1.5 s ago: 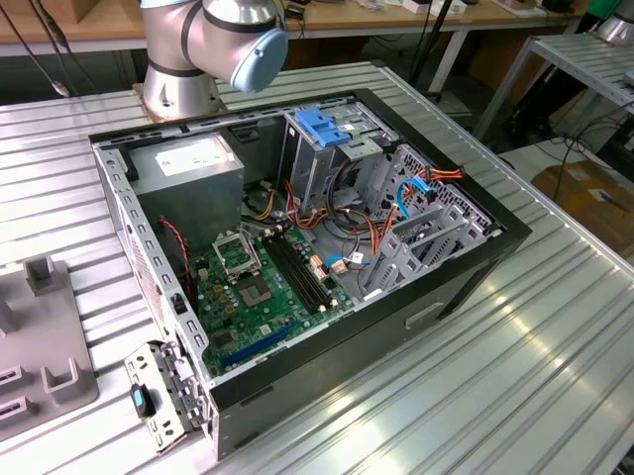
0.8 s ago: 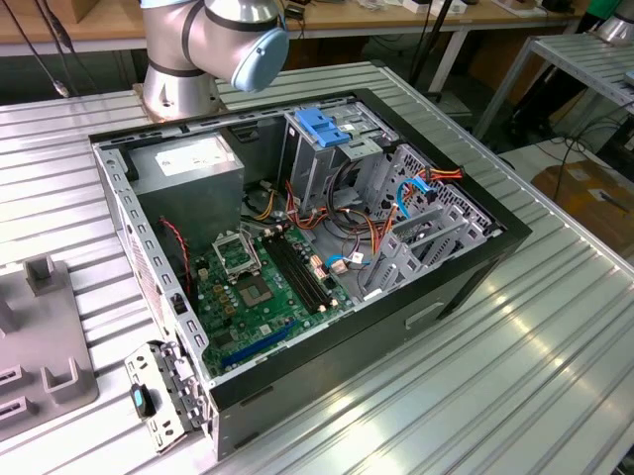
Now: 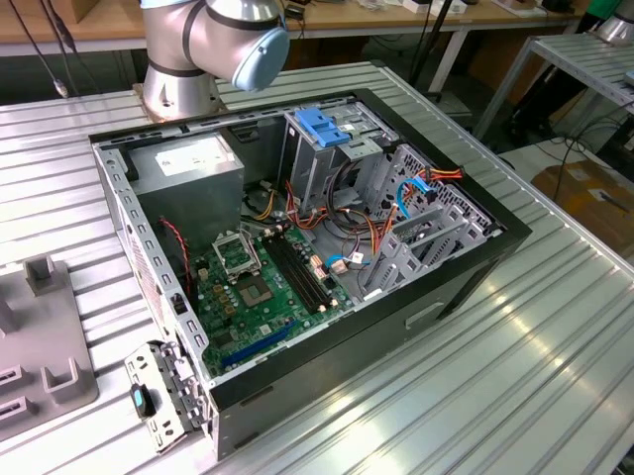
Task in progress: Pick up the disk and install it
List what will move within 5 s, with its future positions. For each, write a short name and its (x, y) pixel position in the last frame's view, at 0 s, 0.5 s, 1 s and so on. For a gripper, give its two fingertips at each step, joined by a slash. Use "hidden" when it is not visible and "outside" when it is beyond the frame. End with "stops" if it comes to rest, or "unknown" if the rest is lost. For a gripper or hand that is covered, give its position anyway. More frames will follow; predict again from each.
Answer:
hard disk in blue caddy: hidden hidden hidden hidden (3, 142) (5, 136) (7, 132) (8, 130) (8, 128) (9, 126) (11, 120)

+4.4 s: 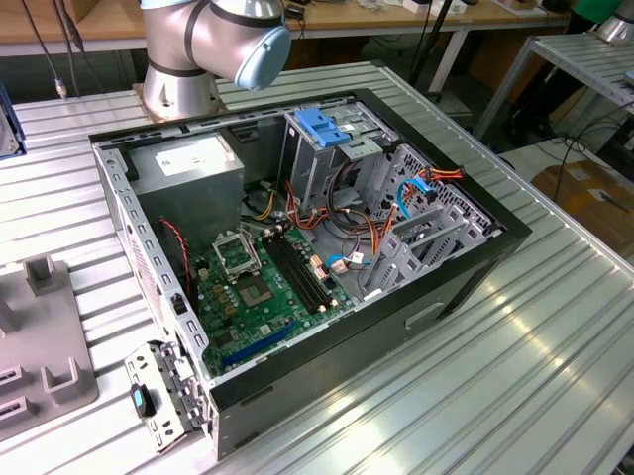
hard disk in blue caddy: (9, 127) (11, 121) (13, 116) (14, 110) (16, 105) (17, 102) (18, 99) (18, 97) (20, 95) (22, 91) (24, 88)

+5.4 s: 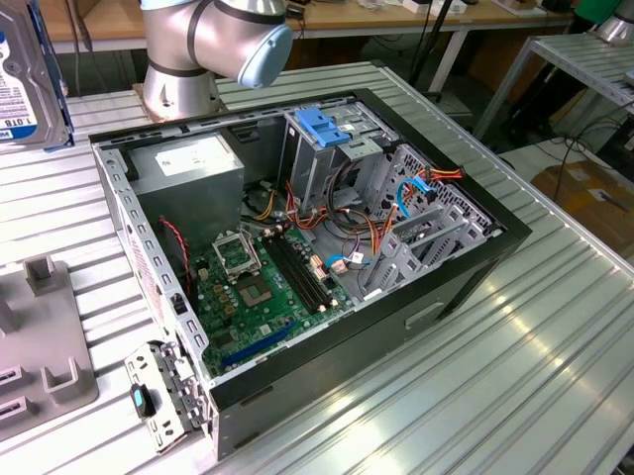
hard disk in blue caddy: (26, 85) (28, 83) (31, 82) (32, 81) (36, 79) (41, 76) (46, 73) (50, 71) (55, 70) (59, 68) (61, 67)
gripper: outside outside outside outside outside outside (12, 16)/(16, 32) (26, 15)/(31, 31) (38, 14)/(43, 30) stops

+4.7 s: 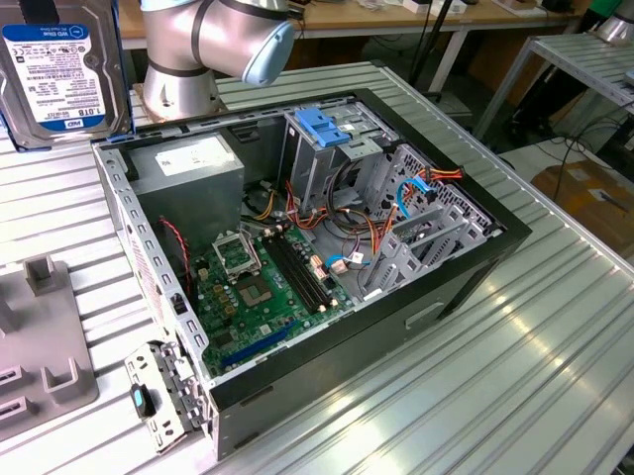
hard disk in blue caddy: (60, 67) (62, 67) (63, 67) (72, 66) (84, 65) (94, 63) (111, 62) (129, 61) (146, 60) (152, 59) (155, 59)
gripper: (42, 14)/(48, 30) (42, 14)/(48, 30) (46, 14)/(52, 29) (58, 13)/(64, 29) (68, 13)/(75, 28) (85, 12)/(92, 27) (106, 11)/(113, 25) (127, 10)/(135, 24) (141, 9)/(150, 23) (150, 9)/(158, 22) (150, 9)/(159, 22)

